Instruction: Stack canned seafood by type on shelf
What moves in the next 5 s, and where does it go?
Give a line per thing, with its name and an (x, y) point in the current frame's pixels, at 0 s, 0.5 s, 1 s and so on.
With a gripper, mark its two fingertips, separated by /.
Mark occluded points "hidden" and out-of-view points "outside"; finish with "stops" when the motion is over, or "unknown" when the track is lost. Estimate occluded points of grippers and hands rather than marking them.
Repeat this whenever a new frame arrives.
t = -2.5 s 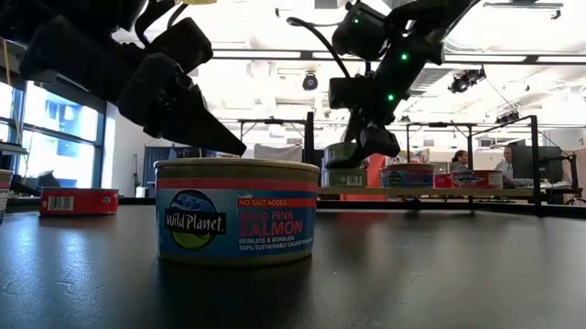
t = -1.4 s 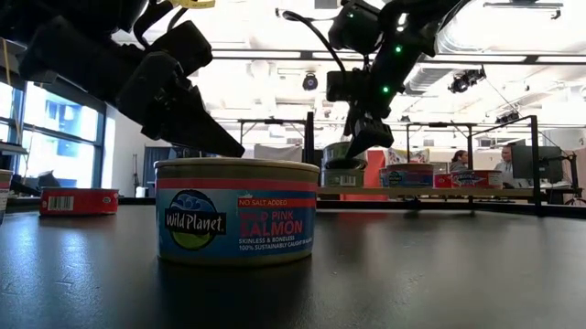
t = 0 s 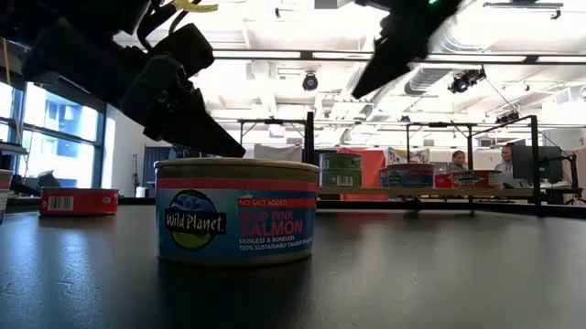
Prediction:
blue salmon can: (236, 211) (236, 211) (236, 211) (244, 211) (264, 206) (299, 182) (311, 171) (351, 139) (391, 108) (403, 120) (398, 141)
left gripper: (244, 153)/(240, 154) (198, 135)/(215, 135) (153, 118)/(191, 116) (154, 131)/(191, 124) (228, 171)/(237, 161) (295, 133)/(282, 134) (309, 101)/(286, 110) (280, 139)/(267, 142) (250, 177)/(249, 175) (254, 162)/(256, 159) (272, 116)/(273, 112)
right gripper: (355, 97)/(353, 94) (362, 93)/(359, 88) (369, 88)/(365, 82) (379, 78)/(363, 72) (387, 76)/(340, 62) (336, 127)/(308, 90) (353, 201)/(337, 119) (375, 158)/(366, 101) (398, 114)/(395, 84) (406, 123)/(404, 103) (402, 146)/(400, 125)

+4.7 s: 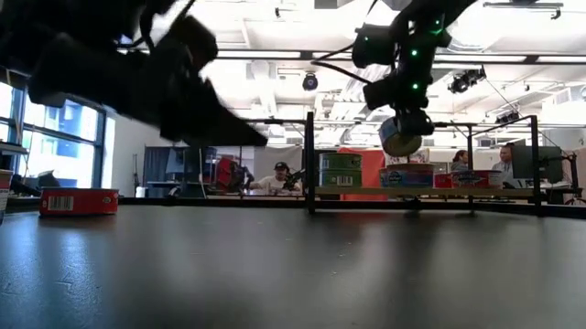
blue salmon can: (400, 137) (397, 144) (398, 148) (400, 151) (401, 151) (400, 150) (405, 150) (403, 151) (396, 153) (400, 158) (400, 158)
red tuna can: (79, 202) (79, 202) (79, 202) (79, 202) (79, 202) (79, 202) (79, 202) (79, 202) (79, 202) (83, 202) (105, 203)
left gripper: (265, 143)/(266, 140) (277, 99)/(277, 93) (277, 96)/(277, 91) (275, 94)/(275, 87) (274, 92)/(274, 85) (273, 92)/(273, 84) (273, 92)/(273, 84) (271, 90)/(271, 82) (272, 91)/(272, 83) (261, 100)/(260, 93) (211, 136)/(212, 131)
right gripper: (406, 141)/(403, 121) (400, 149)/(398, 128) (402, 153)/(399, 134) (408, 156)/(403, 137) (411, 156)/(407, 137) (411, 154)/(407, 135) (415, 155)/(410, 137) (414, 158)/(408, 140) (413, 154)/(407, 139) (418, 145)/(415, 137) (393, 127)/(389, 120)

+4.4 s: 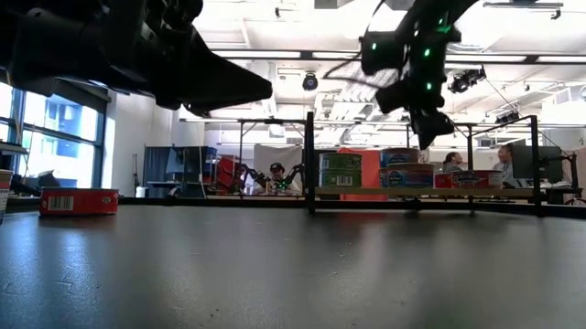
red tuna can: (79, 202) (100, 203) (122, 203) (195, 208) (249, 211) (281, 210) (274, 197) (266, 189) (281, 176) (337, 138) (407, 104)
left gripper: (271, 93)/(270, 86) (221, 129)/(222, 124) (170, 165)/(174, 161) (209, 103)/(207, 99) (221, 170)/(241, 155) (232, 203)/(252, 189) (246, 175)/(255, 167) (248, 159)/(254, 154) (250, 151)/(254, 148) (250, 140)/(254, 137) (249, 128)/(252, 125)
right gripper: (423, 149)/(420, 140) (398, 131)/(395, 124) (372, 113)/(369, 107) (356, 102)/(353, 98) (344, 182)/(340, 173) (334, 218)/(331, 208) (359, 144)/(352, 127) (313, 181)/(301, 147) (309, 187)/(306, 147) (354, 145)/(356, 110) (415, 102)/(414, 79)

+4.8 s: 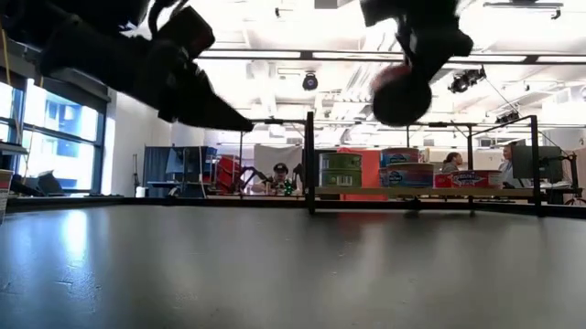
red tuna can: (401, 95) (417, 117) (433, 139) (449, 161) (451, 164) stops
blue salmon can: (2, 196) (2, 196) (2, 196) (2, 196) (2, 196) (2, 196) (2, 196) (2, 196) (2, 196) (24, 197) (81, 199)
blue salmon can: (410, 175) (411, 174) (413, 173) (414, 172) (422, 175) (422, 175) (422, 175) (418, 175) (411, 175) stops
left gripper: (249, 130)/(253, 126) (249, 126)/(252, 122) (249, 122)/(251, 118) (249, 119)/(251, 114) (249, 119)/(251, 114) (248, 120)/(251, 115) (247, 121)/(249, 116) (246, 119)/(248, 115) (238, 112)/(240, 108) (210, 108)/(213, 104) (169, 123)/(173, 119)
right gripper: (410, 91)/(409, 68) (422, 119)/(420, 96) (434, 146)/(431, 125) (446, 173)/(441, 154) (448, 172)/(442, 154) (453, 155)/(449, 147) (441, 143)/(438, 140) (411, 154)/(409, 152) (401, 151)/(399, 148) (374, 134)/(372, 131) (342, 137)/(341, 133)

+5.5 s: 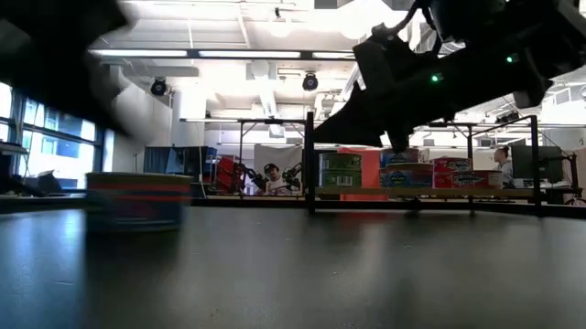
blue salmon can: (137, 202) (193, 202) (219, 201) (236, 180) (252, 179) (286, 165) (409, 96) (409, 143) (409, 149) stops
left gripper: (128, 137)/(132, 133) (157, 166)/(174, 159) (200, 181)/(207, 173) (232, 138)/(237, 133) (226, 131)/(231, 127) (220, 128)/(224, 124) (210, 140)/(215, 135) (213, 139)/(218, 133) (213, 140)/(218, 134) (212, 139)/(217, 134) outside
right gripper: (310, 140)/(309, 135) (310, 133)/(309, 129) (273, 100)/(270, 91) (258, 159)/(248, 127) (265, 171)/(267, 134) (292, 167)/(302, 128) (416, 91)/(418, 70) (416, 147)/(412, 126) (407, 151)/(405, 130) (373, 119)/(370, 108) (353, 98)/(349, 87)

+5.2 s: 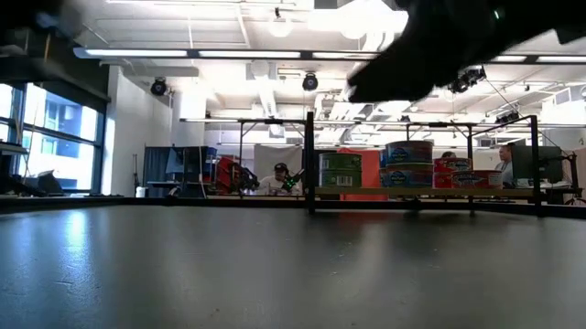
red tuna can: hidden (151, 208) (175, 203) (216, 193) (256, 184) (305, 159) (361, 123) (461, 108) (469, 144) (473, 159) (473, 159)
left gripper: outside (134, 118)/(136, 113) (159, 124)/(162, 120) (201, 135)/(206, 130) (242, 146)/(249, 140) (260, 152)/(266, 146) stops
right gripper: (352, 100)/(349, 83) (344, 118)/(335, 106) (337, 135)/(324, 118) (330, 152)/(315, 124) (322, 168)/(306, 129) (340, 152)/(332, 113) (374, 113)/(383, 83) (460, 101)/(464, 80) (471, 149)/(469, 127) (476, 169)/(471, 147) (476, 169)/(472, 147)

